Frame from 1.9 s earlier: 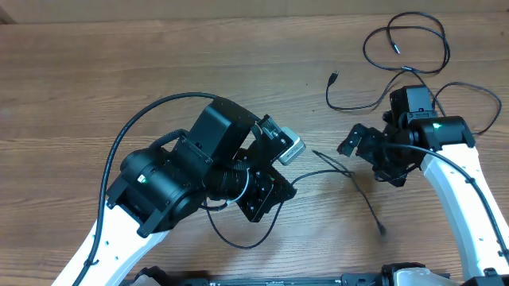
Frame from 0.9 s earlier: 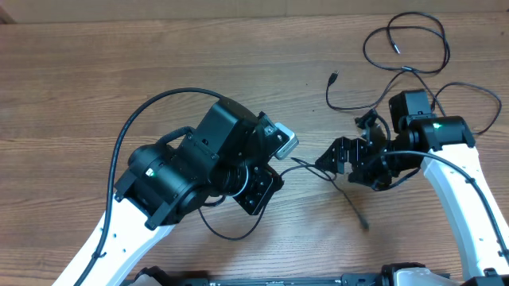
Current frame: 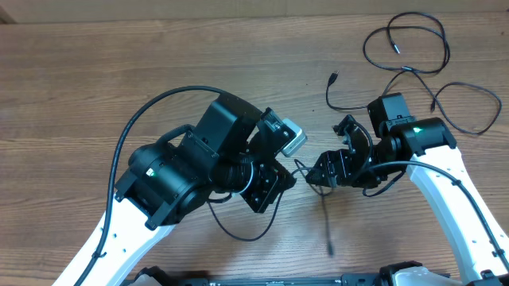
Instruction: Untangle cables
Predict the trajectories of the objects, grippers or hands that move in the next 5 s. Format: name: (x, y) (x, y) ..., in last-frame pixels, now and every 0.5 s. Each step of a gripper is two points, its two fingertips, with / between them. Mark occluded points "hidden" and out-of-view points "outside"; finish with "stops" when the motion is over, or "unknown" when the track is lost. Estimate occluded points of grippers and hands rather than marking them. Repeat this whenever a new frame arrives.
thin black USB cable: (273, 203) (278, 202) (268, 201) (260, 197) (239, 194) (235, 190) (242, 189) (250, 186) (253, 181) (274, 180) (262, 203)
robot's left gripper: (292, 181)/(292, 181) (293, 184)/(293, 184) (260, 182)/(260, 182) (226, 179)/(226, 179) (192, 169)/(192, 169) (184, 166)/(185, 166) (181, 165)/(181, 164) (197, 159)/(198, 159) (212, 152)/(213, 152) (218, 159)/(239, 156) (217, 153)/(248, 151)
robot's right gripper: (310, 181)/(336, 181) (322, 171)/(340, 174) (332, 166)/(348, 171) (327, 166)/(345, 172) (328, 162)/(357, 172) (325, 156)/(361, 170) (339, 161)/(370, 174) (348, 161)/(378, 175) (348, 160)/(379, 175) (347, 161)/(378, 176) (330, 158)/(363, 173)

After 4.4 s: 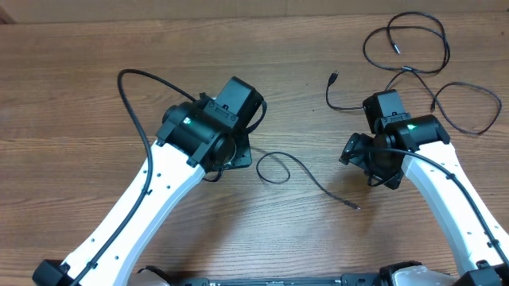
thin black USB cable: (277, 176) (264, 199) (261, 206) (261, 205) (261, 204) (261, 204) (262, 205) (262, 206) (262, 205) (266, 208) (282, 201)
robot's left gripper: (216, 158)/(237, 155) (217, 155)/(247, 153) (203, 149)/(251, 146) (193, 151)/(241, 146) stops
robot's right gripper: (348, 161)/(379, 176) (337, 159)/(370, 175) (317, 161)/(349, 174) (284, 166)/(317, 180) (271, 169)/(298, 187) (285, 152)/(306, 176) (278, 160)/(299, 183) (273, 164)/(295, 189) (281, 159)/(297, 180) (290, 167)/(296, 174) (315, 167)/(315, 167)

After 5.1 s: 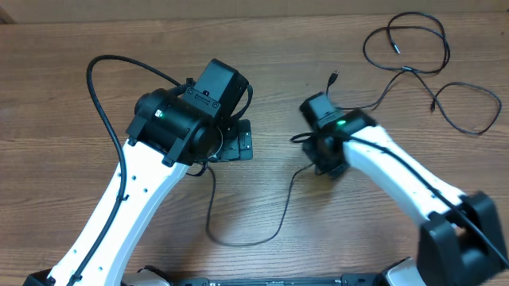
thin black USB cable: (286, 199) (326, 186) (363, 180) (371, 174) stops
robot's left gripper: (191, 150)/(240, 145) (191, 150)/(239, 145) (190, 151)/(239, 146) (190, 151)/(239, 146) (190, 151)/(239, 146) (192, 151)/(240, 142) (185, 152)/(232, 137) (160, 158)/(204, 135) stops
robot's right gripper: (321, 161)/(321, 161) (389, 147)/(389, 147) (472, 155)/(472, 155) (471, 157)/(476, 172) (444, 144)/(454, 170) (345, 135)/(372, 153) (289, 160)/(324, 160) (286, 165)/(317, 165) (289, 168)/(306, 169) (296, 177)/(309, 177) (301, 178)/(301, 178)

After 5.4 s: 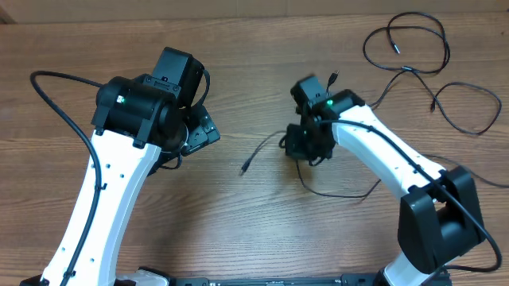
thin black USB cable: (368, 166) (382, 151) (402, 144) (435, 155) (441, 171) (441, 175) (434, 193) (432, 197) stops
robot's right gripper: (294, 156)/(294, 156) (320, 123)/(320, 123) (397, 116)/(397, 116) (466, 132)/(466, 132) (493, 161)/(493, 161) (487, 170)/(487, 170) (479, 159)/(487, 187) (465, 156)/(477, 190) (390, 152)/(411, 178) (383, 164)/(396, 179) (381, 173)/(393, 186)

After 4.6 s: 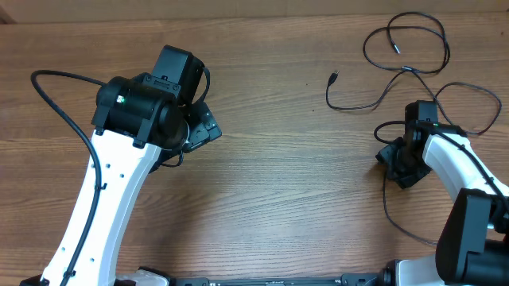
thin black USB cable: (432, 197) (432, 197) (426, 194) (421, 191) (412, 182) (409, 180) (409, 180) (409, 180) (410, 180) (412, 179) (419, 173)
robot's right gripper: (383, 165)/(396, 179) (382, 172)/(392, 184) (384, 174)/(386, 177) (371, 168)/(371, 168) (364, 136)/(364, 136) (364, 140)/(389, 164) (421, 150)/(441, 183) (432, 164)/(442, 189) (431, 169)/(439, 190) (434, 176)/(434, 176) (443, 159)/(443, 159)

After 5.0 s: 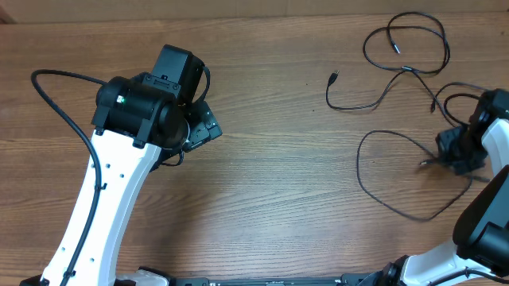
robot's right gripper: (443, 159)/(443, 159) (442, 145)/(442, 145) (426, 144)/(428, 145) (407, 146)/(425, 158) (403, 137)/(432, 162) (443, 145)/(462, 178) (454, 146)/(473, 180) (428, 126)/(451, 155) (405, 129)/(424, 145) (400, 144)/(416, 158) (403, 150)/(410, 157)

